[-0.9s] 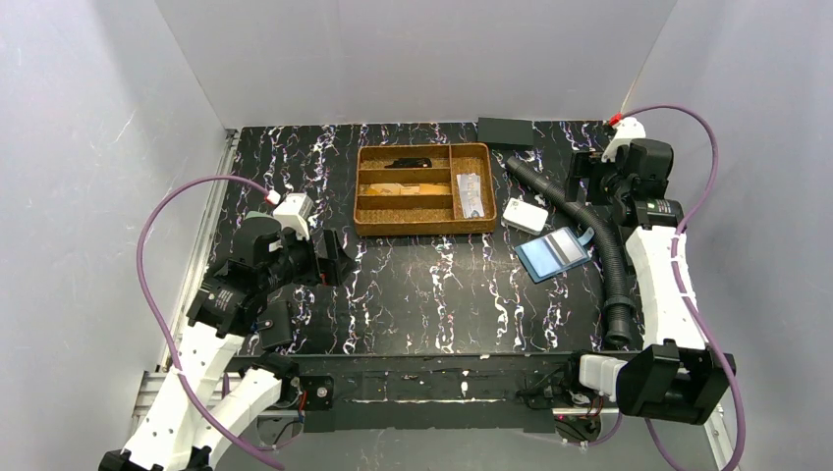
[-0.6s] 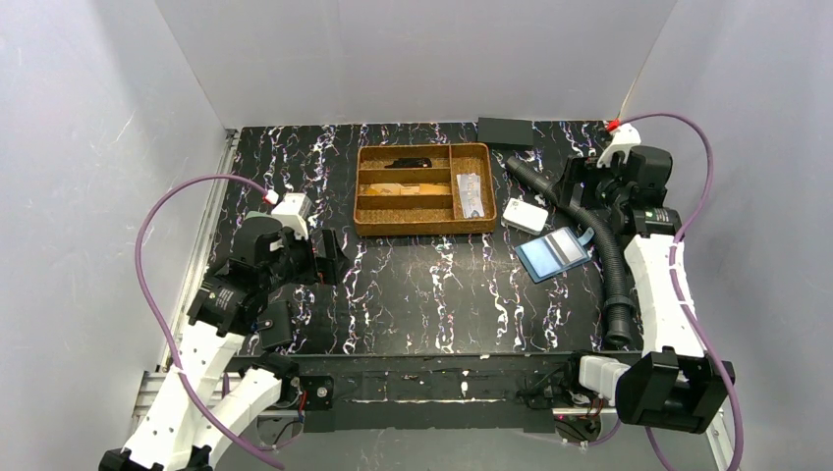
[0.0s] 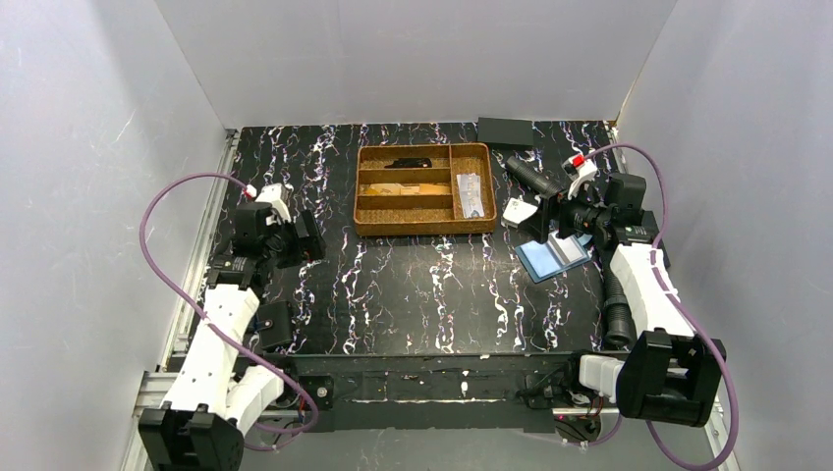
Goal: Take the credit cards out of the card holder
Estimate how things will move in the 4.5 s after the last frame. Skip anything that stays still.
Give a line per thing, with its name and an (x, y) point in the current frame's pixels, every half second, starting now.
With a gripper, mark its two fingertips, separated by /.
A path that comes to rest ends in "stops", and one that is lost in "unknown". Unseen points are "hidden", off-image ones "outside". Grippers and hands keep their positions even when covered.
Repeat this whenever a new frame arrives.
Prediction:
green card holder: hidden hidden hidden hidden hidden (333, 246) (381, 281) (425, 305) (441, 307) (446, 303)
robot's left gripper: (289, 248)/(325, 244) (265, 245)/(301, 240) (241, 239)/(272, 243) (249, 239)/(259, 242) (275, 232)/(275, 232) (326, 255)/(327, 255) (391, 302)/(391, 302) (443, 306)/(456, 310) (417, 287)/(449, 303) (426, 286)/(447, 300)
robot's right gripper: (519, 224)/(544, 212) (518, 226)/(542, 212) (517, 227)/(541, 213) (516, 228)/(539, 215) (516, 228)/(539, 216) (516, 229)/(539, 216) (516, 232)/(540, 219) (518, 234)/(541, 221) (508, 259)/(522, 236) (480, 278)/(485, 261)

